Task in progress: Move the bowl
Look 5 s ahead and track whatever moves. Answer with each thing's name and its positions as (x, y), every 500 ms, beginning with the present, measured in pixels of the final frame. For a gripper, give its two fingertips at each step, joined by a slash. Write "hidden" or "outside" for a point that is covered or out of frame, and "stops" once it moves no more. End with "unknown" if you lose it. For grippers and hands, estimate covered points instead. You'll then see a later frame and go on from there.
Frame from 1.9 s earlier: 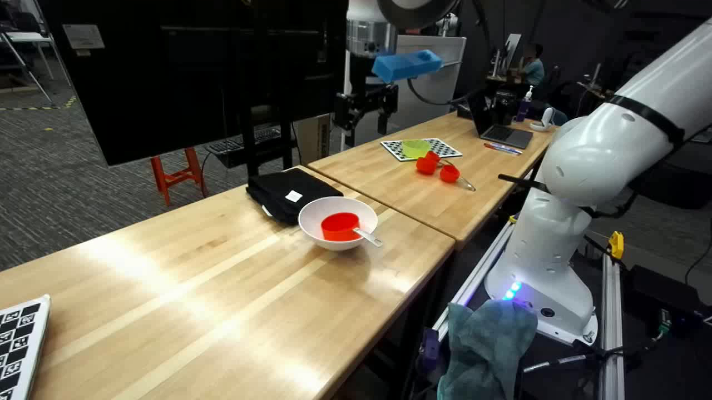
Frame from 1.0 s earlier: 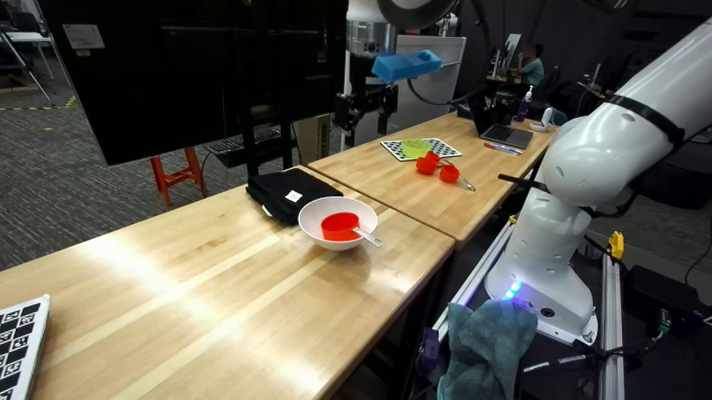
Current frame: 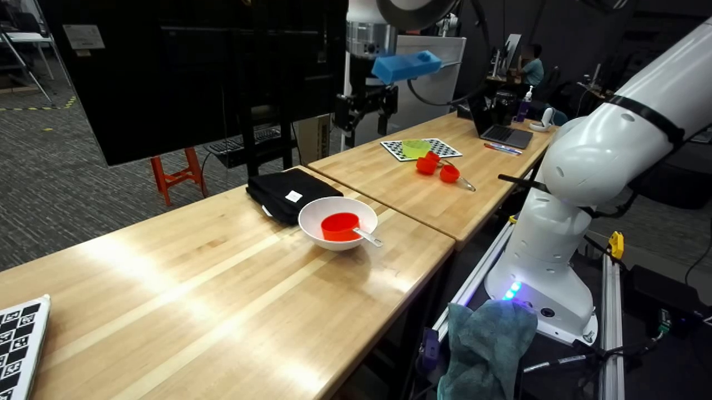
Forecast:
white bowl: (338, 223) (338, 223) (338, 223) (338, 223) (338, 223) (338, 223) (338, 223) (338, 223) (336, 225) (328, 229) (316, 233)
red measuring cup with metal handle: (344, 228) (344, 228) (344, 228) (344, 228) (344, 228) (344, 228) (344, 228) (344, 228) (343, 229) (335, 231) (324, 235)
gripper: (380, 135)/(351, 146) (373, 148)/(345, 159) (366, 167)/(338, 178) (369, 182)/(340, 193) (374, 199)/(343, 211) (377, 206)/(347, 219) (377, 209)/(347, 221) (374, 207)/(344, 219) (370, 213)/(340, 225) (360, 217)/(330, 230) (350, 222)/(329, 230)

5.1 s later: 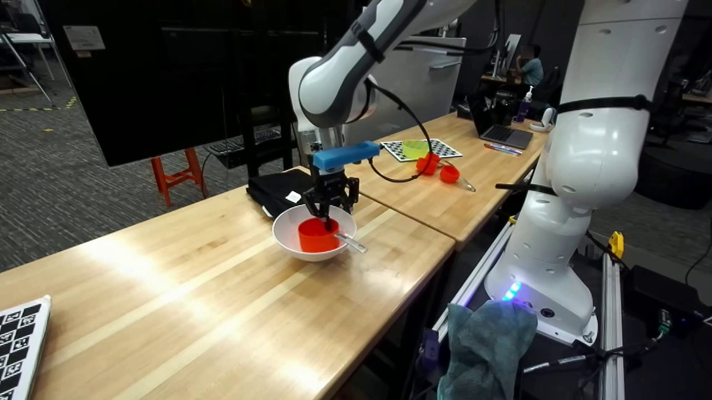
white bowl: (315, 233) (302, 231) (292, 228) (290, 225) (294, 208) (312, 168) (342, 120) (380, 102) (408, 98) (418, 112) (419, 129)
red measuring cup with metal handle: (323, 236) (314, 225) (307, 217) (305, 212) (310, 195) (329, 157) (360, 109) (395, 93) (420, 91) (429, 105) (430, 123)
gripper: (348, 222)/(329, 230) (335, 220)/(327, 223) (327, 212)/(322, 214) (322, 203)/(319, 204) (324, 192)/(321, 193) (344, 153)/(341, 154) (374, 103)/(372, 103) (408, 86)/(406, 85) (433, 93)/(431, 92) (439, 111)/(438, 110) (435, 127)/(434, 126)

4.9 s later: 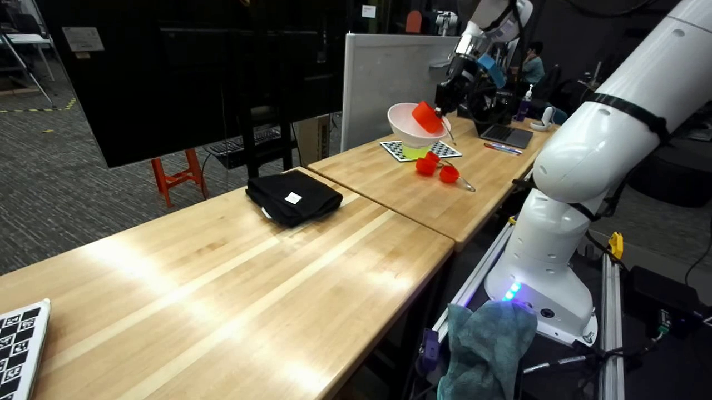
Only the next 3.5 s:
white bowl: (418, 124) (420, 141) (422, 156) (424, 167) (422, 172) stops
red measuring cup with metal handle: (429, 119) (431, 135) (433, 151) (435, 162) (430, 169) stops
gripper: (436, 123)/(435, 122) (432, 138)/(431, 137) (441, 155)/(440, 154) (443, 164)/(442, 164) (440, 169)/(435, 167) (442, 166)/(430, 160) (457, 151)/(439, 148) (462, 139)/(442, 138)

